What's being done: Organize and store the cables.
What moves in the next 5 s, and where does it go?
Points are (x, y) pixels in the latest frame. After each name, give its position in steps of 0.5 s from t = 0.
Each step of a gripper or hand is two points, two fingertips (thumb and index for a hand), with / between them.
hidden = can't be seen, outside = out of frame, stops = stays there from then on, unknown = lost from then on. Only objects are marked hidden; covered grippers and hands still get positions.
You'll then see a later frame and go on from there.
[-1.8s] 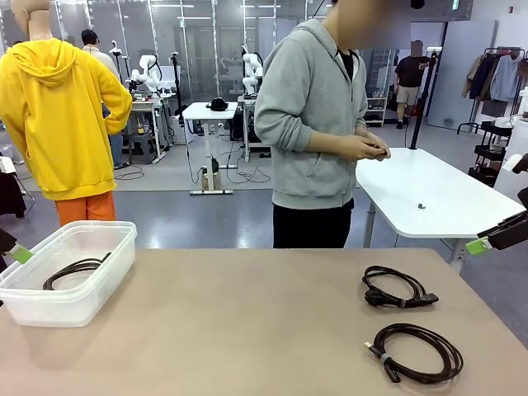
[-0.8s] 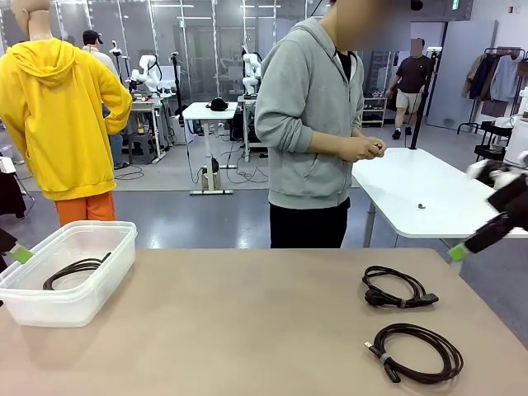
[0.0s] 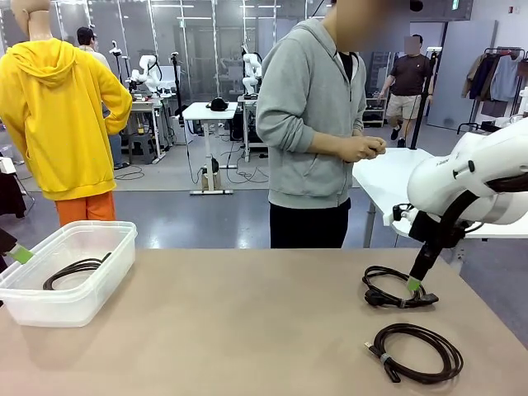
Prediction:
coiled black power cord: (398, 288) (398, 288) (398, 288) (398, 288) (399, 288) (393, 276) (365, 259) (317, 272) (286, 290) (280, 302) (280, 309)
small coiled black USB cable: (370, 151) hidden hidden (376, 153) (379, 152) (381, 150) hidden hidden (359, 156) (335, 153) (299, 151)
small gray cable tie: hidden hidden hidden hidden hidden hidden hidden hidden (361, 137) (339, 137) (305, 138)
hand on the left: (379, 143)/(384, 148) (381, 145)/(385, 153) (390, 146)/(395, 153) (399, 144)/(405, 149) (408, 170)/(415, 174) (415, 197)/(423, 200) outside (376, 134)/(384, 139) (363, 135)/(370, 139) (332, 135)/(338, 140) (298, 136)/(304, 142)
hand on the right: (379, 143)/(384, 151) (380, 145)/(385, 153) (384, 144)/(390, 152) (383, 140)/(390, 150) (382, 140)/(387, 148) (384, 141)/(388, 148) outside outside (365, 142)/(365, 153) (342, 140)/(340, 150) (308, 140)/(304, 148)
robot's right gripper: (424, 269)/(413, 287) (413, 282)/(406, 301) (404, 291)/(399, 310) (401, 307)/(401, 308) (402, 305)/(401, 310) (398, 289)/(397, 293) (367, 267)/(365, 271) (320, 277)/(318, 281) (281, 304)/(279, 309) (283, 307)/(276, 322) (286, 300)/(276, 319)

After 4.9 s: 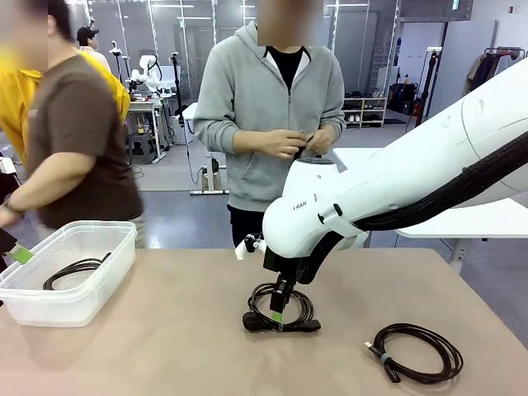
small coiled black USB cable: (303, 150) (286, 155) (274, 158) (276, 154) (271, 157) (275, 160) stops
small gray cable tie: (309, 137) (290, 145) (276, 151) (277, 149) (269, 156) (272, 159) (274, 160) stops
hand on the left: (301, 134)/(307, 140) (285, 142)/(290, 149) (272, 148)/(277, 155) (273, 148)/(278, 153) (266, 154)/(270, 162) (268, 156)/(271, 164) (271, 156)/(274, 164) (276, 155)/(279, 163) stops
hand on the right: (312, 139)/(307, 147) (293, 143)/(291, 151) (277, 147)/(278, 155) (278, 146)/(280, 153) (271, 153)/(272, 161) (275, 157)/(274, 164) (277, 159)/(276, 166) (280, 157)/(280, 164) stops
robot's left gripper: (27, 259)/(12, 251) (59, 264)/(48, 252) (126, 273)/(116, 259) (181, 277)/(172, 259) (237, 288)/(227, 268) (258, 296)/(249, 276) (260, 296)/(252, 277) (265, 306)/(260, 285) (270, 326)/(270, 302) (275, 329)/(275, 305) (280, 338)/(279, 314)
robot's right gripper: (286, 299)/(274, 321) (307, 277)/(294, 298) (387, 260)/(386, 281) (462, 258)/(472, 282) (516, 262)/outside outside stops

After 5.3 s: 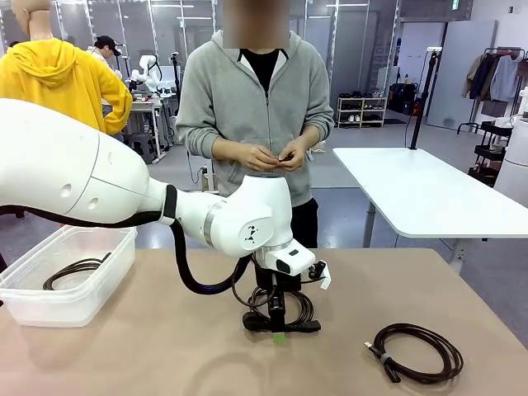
coiled black power cord: (280, 309) (280, 310) (280, 312) (279, 294) (271, 265) (265, 263) (228, 242) (160, 218) (103, 215) (74, 229) (66, 260)
small coiled black USB cable: (280, 160) (280, 160) (280, 158) (282, 157) (280, 156) (276, 159) (275, 164) (296, 176) (330, 213) (342, 264) (332, 290)
small gray cable tie: (278, 159) (278, 159) (278, 159) hidden hidden hidden hidden (290, 177) (321, 216) (329, 270) (315, 294)
hand on the left: (274, 156)/(279, 163) (275, 157)/(278, 164) (275, 154)/(277, 163) (271, 151)/(276, 159) outside outside outside (272, 158)/(274, 168) (291, 141)/(295, 151) (313, 137)/(317, 143) (316, 149)/(318, 155)
hand on the right: (280, 157)/(280, 163) (280, 157)/(280, 164) (280, 156)/(280, 164) (285, 152)/(286, 163) (284, 151)/(284, 163) (279, 155)/(279, 167) (276, 161)/(280, 168) (296, 170)/(308, 176) (333, 202)/(349, 213) (351, 252)/(366, 267) (348, 286)/(357, 304)
robot's left gripper: (280, 339)/(279, 316) (281, 339)/(280, 324) (281, 334)/(280, 329) (280, 305)/(280, 300) (271, 276)/(270, 271) (272, 279)/(272, 274) (221, 256)/(223, 252) (154, 225)/(156, 220) (94, 227)/(96, 221) (60, 238)/(62, 233) (61, 264)/(63, 259)

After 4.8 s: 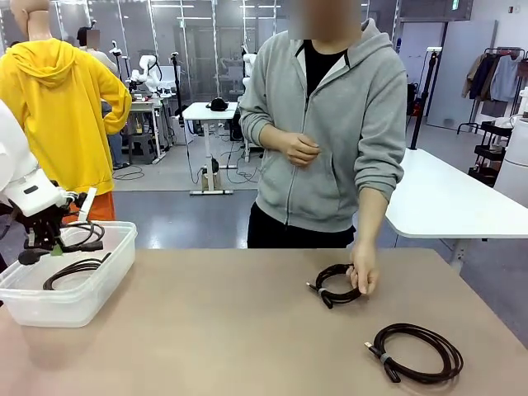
coiled black power cord: (66, 243) (67, 285) stops
small coiled black USB cable: (337, 285) (324, 297) stops
small gray cable tie: (321, 291) (306, 299) stops
hand on the left: (318, 145)/(320, 151) (314, 156)/(315, 162) (303, 179)/(301, 187) (213, 242)/(206, 251) (221, 243)/(216, 253) (224, 235)/(220, 243) (236, 226)/(232, 234) (242, 224)/(238, 233) (228, 229)/(224, 238) (201, 234)/(199, 242) (190, 238)/(186, 246)
hand on the right: (351, 275)/(363, 293) (342, 302)/(347, 320) (356, 280)/(362, 291) (323, 220)/(326, 229) (318, 221)/(323, 230) (324, 229)/(327, 237) (326, 233)/(328, 242) (325, 235)/(327, 243) (318, 235)/(321, 243) (292, 236)/(294, 245) (277, 238)/(280, 247)
robot's left gripper: (58, 255)/(60, 250) (59, 271)/(67, 254) (59, 271)/(70, 247) (58, 271)/(69, 243) (59, 271)/(70, 243) (59, 271)/(70, 243) (59, 271)/(70, 243) (68, 237)/(70, 213) (58, 229)/(50, 207) (56, 242)/(43, 220) (56, 240)/(43, 218)

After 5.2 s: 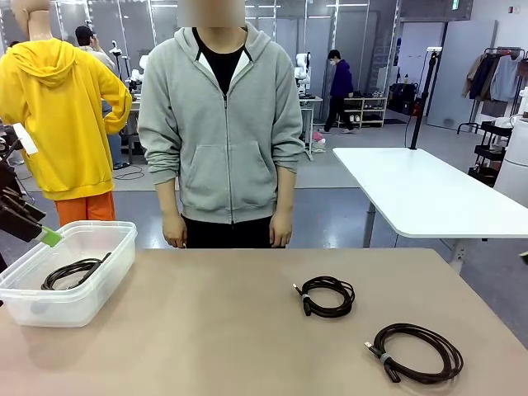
hand on the left: (186, 240)/(182, 248) (198, 238)/(194, 247) (208, 237)/(205, 246) stops
hand on the right: (271, 239)/(274, 247) (282, 239)/(285, 247) (292, 239)/(295, 247) (294, 240)/(297, 248) (294, 240)/(297, 248) (293, 240)/(296, 248) (292, 239)/(295, 247) outside outside outside outside
robot's right gripper: (522, 262)/outside (416, 248)/(416, 269) (363, 269)/(346, 284) (332, 279)/(306, 291) (327, 279)/(300, 290) (327, 279)/(300, 291) (332, 294)/(301, 304) (326, 294)/(294, 302) (309, 303)/(303, 305) (310, 302)/(307, 303) (309, 296)/(304, 298)

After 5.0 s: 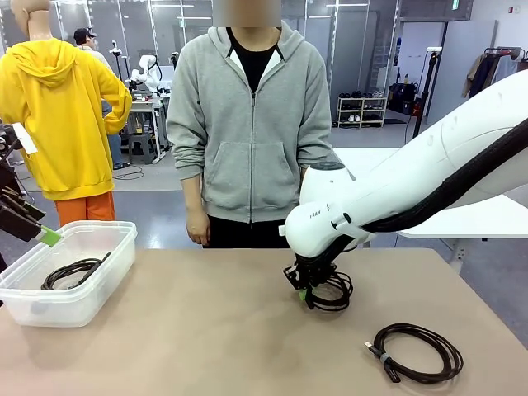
small coiled black USB cable: (328, 291) (328, 269) (328, 274) (292, 283) (251, 308) (237, 319) (236, 321) stops
robot's right gripper: (309, 296)/(304, 298) (307, 273)/(301, 275) (308, 279)/(302, 280) (278, 284)/(272, 285) (226, 313)/(219, 314) (223, 319)/(197, 321) (246, 291)/(209, 294) (301, 270)/(264, 281) (374, 267)/(347, 285) (449, 251)/(428, 273) (453, 248)/(435, 274)

